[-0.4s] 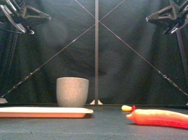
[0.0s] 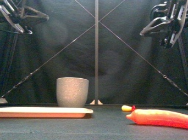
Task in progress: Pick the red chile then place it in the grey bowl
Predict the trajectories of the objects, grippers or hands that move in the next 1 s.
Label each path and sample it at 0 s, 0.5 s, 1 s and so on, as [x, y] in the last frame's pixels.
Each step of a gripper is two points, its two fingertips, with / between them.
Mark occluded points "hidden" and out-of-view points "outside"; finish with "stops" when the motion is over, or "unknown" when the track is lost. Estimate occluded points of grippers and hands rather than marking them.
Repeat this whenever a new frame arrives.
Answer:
right gripper: [141, 34]/[165, 46] [152, 58]/[155, 59] [148, 94]/[153, 101]

